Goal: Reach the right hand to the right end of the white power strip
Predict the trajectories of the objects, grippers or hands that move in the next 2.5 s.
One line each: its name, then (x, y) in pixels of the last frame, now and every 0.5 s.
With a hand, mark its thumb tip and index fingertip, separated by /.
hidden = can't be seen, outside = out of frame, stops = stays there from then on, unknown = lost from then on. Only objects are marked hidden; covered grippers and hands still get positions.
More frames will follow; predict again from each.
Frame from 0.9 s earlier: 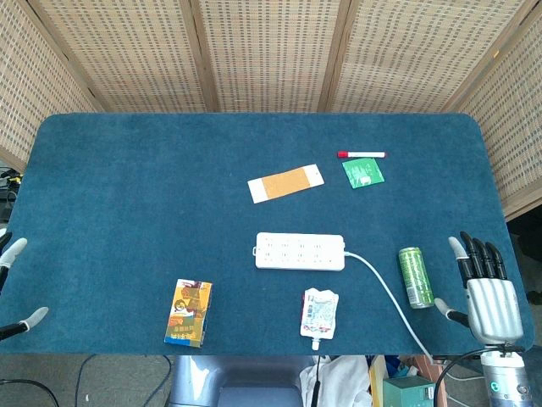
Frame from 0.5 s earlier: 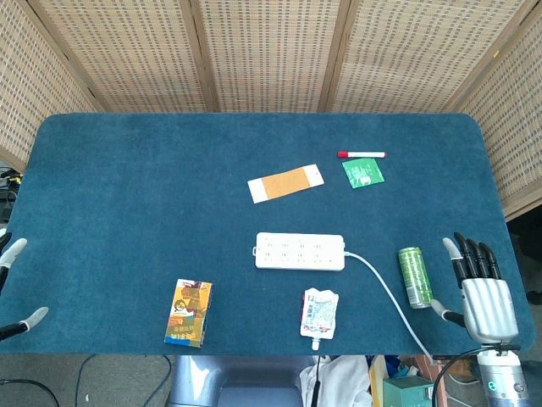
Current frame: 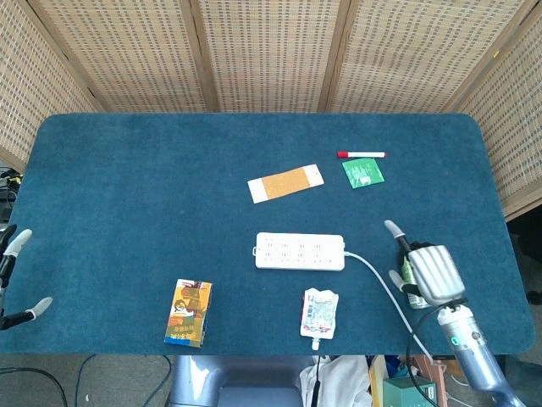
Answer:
right robot hand: (391, 272)/(386, 222) (356, 259)/(340, 242) (350, 265)/(335, 249) (344, 268)/(330, 253) (342, 266)/(328, 250) (339, 256)/(324, 238)

